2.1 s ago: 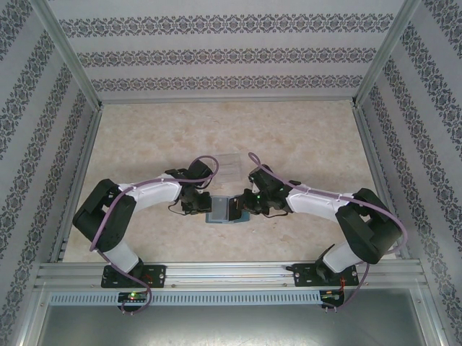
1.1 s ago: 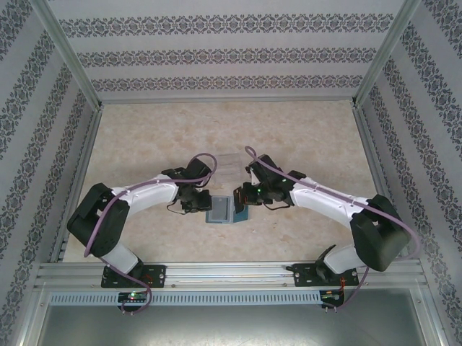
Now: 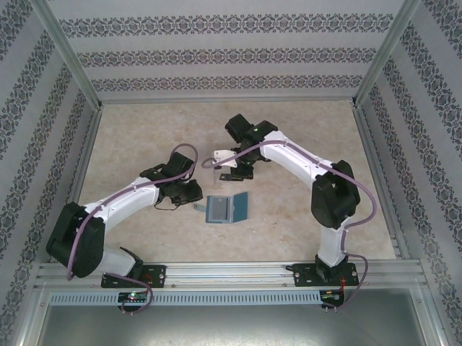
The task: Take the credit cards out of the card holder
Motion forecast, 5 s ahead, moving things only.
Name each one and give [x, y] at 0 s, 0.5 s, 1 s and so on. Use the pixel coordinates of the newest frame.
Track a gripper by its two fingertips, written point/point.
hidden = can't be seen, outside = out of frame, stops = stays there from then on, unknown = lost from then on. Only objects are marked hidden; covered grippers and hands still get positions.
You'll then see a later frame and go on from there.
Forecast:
black credit card: [231, 177] [226, 168] [229, 171] [231, 177] [231, 179] [231, 176] stops
robot's left gripper: [196, 198]/[199, 197] [186, 198]/[189, 197] [183, 198]/[187, 196] [184, 200]/[188, 199] [184, 201]/[188, 199] [184, 201]/[187, 200] [184, 201]/[188, 200] [191, 192]/[195, 191] [205, 198]/[208, 197] [203, 206]/[204, 206] [202, 208]/[203, 208]
robot's right gripper: [234, 175]/[234, 175] [229, 165]/[229, 165] [231, 168]/[231, 168] [234, 175]/[234, 175] [232, 176]/[232, 174] [236, 171]/[237, 167] [236, 166]/[237, 163] [235, 166]/[236, 162] [236, 165]/[238, 163] [231, 185]/[234, 185] [217, 195]/[220, 196]

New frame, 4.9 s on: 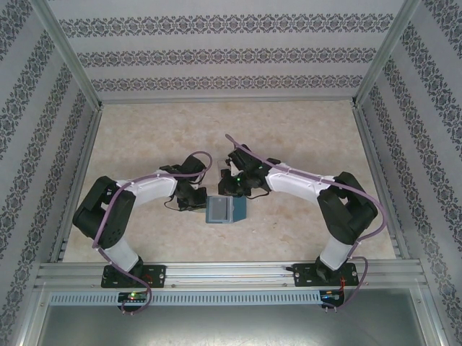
robot's left gripper: [202, 208]/[203, 208] [202, 208]/[203, 208] [202, 208]/[203, 208] [204, 209]/[205, 209] [205, 210]/[206, 210] [205, 210]/[206, 209] [204, 210]/[205, 210] [208, 210]/[209, 210] [213, 209]/[214, 209] stops
robot's right gripper: [220, 192]/[223, 193] [213, 203]/[217, 204] [212, 208]/[218, 209] [215, 208]/[228, 209] [227, 207]/[243, 206] [236, 208]/[253, 205] [239, 208]/[255, 205] [238, 204]/[253, 202] [232, 201]/[246, 201] [223, 201]/[235, 202] [219, 203]/[231, 205]

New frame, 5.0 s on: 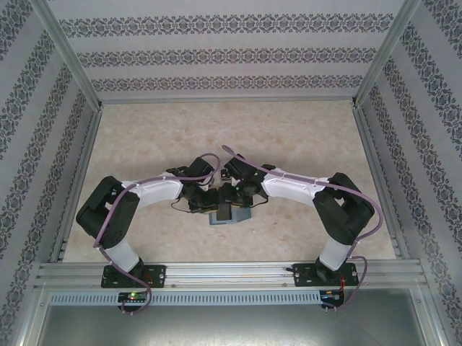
robot's right gripper: [219, 203]/[231, 205] [218, 203]/[229, 205] [217, 202]/[228, 206] [217, 202]/[227, 206] [217, 203]/[228, 206] [222, 205]/[229, 207] [222, 203]/[231, 206] [224, 202]/[234, 204] [227, 206]/[236, 208] stops

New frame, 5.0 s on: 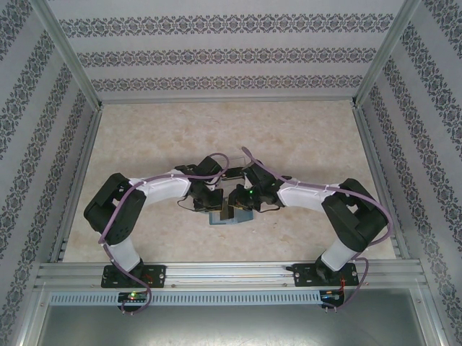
black credit card: [227, 208] [226, 208] [232, 208] [239, 208] [238, 208] [236, 208] [236, 208] [237, 206] [234, 188] [237, 186] [238, 176]
robot's left gripper: [219, 210]/[219, 210] [219, 210]/[219, 210] [219, 210]/[219, 210] [219, 210]/[219, 210] [219, 210]/[219, 210] [219, 210]/[219, 210] [219, 210]/[219, 210] [215, 207]/[217, 207] [204, 199]/[206, 198] [192, 200]/[195, 199] [187, 203]/[191, 202]
robot's right gripper: [229, 204]/[233, 205] [230, 204]/[232, 204] [236, 204]/[237, 204] [243, 203]/[243, 203] [239, 203]/[241, 204] [237, 204]/[240, 204] [237, 206]/[238, 206] [240, 204]/[241, 204] [236, 186]/[236, 186] [240, 184]/[240, 184] [237, 170]/[237, 170]

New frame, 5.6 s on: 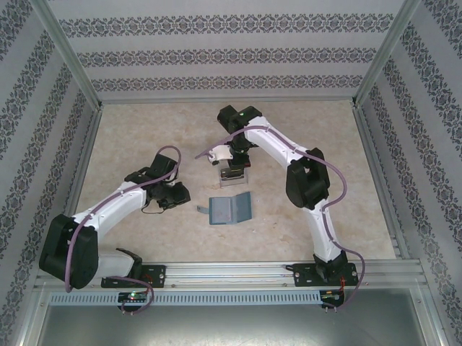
black credit card: [239, 164] [240, 167] [236, 174] [237, 172] [236, 172] [236, 172] [236, 172] [236, 172] hidden hidden hidden
robot's left gripper: [183, 201]/[187, 200] [183, 202]/[187, 201] [183, 203]/[187, 201] [184, 202]/[188, 201] [194, 196]/[198, 195] [208, 200]/[210, 199] [208, 206]/[208, 206] [205, 210]/[205, 210] stops
robot's right gripper: [234, 168]/[234, 168] [237, 172]/[236, 172] [236, 176]/[236, 175] [238, 171]/[239, 166] [239, 161]/[242, 156] [241, 174]/[244, 172] [234, 190]/[237, 190] [222, 199]/[226, 200] [214, 206]/[219, 207] [212, 208]/[222, 209] [216, 209]/[233, 208]

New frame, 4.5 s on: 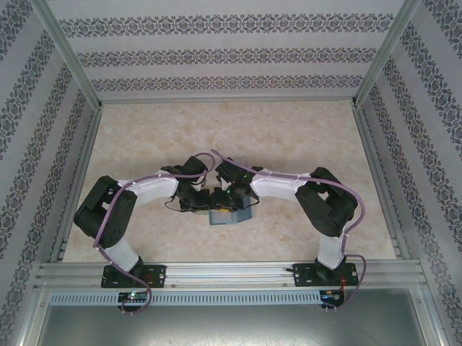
robot's left gripper: [205, 210]/[205, 210] [205, 210]/[205, 210] [205, 210]/[205, 210] [205, 210]/[205, 210] [205, 210]/[205, 210] [206, 210]/[206, 210] [209, 208]/[209, 208] [216, 205]/[216, 205] [217, 210]/[217, 210] stops
robot's right gripper: [212, 208]/[220, 210] [214, 208]/[230, 208] [224, 207]/[244, 203] [232, 207]/[253, 201] [235, 209]/[257, 201] [239, 211]/[260, 204] [235, 208]/[256, 203] [232, 201]/[245, 201] [223, 204]/[232, 205] [221, 205]/[229, 206] [225, 206]/[233, 207]

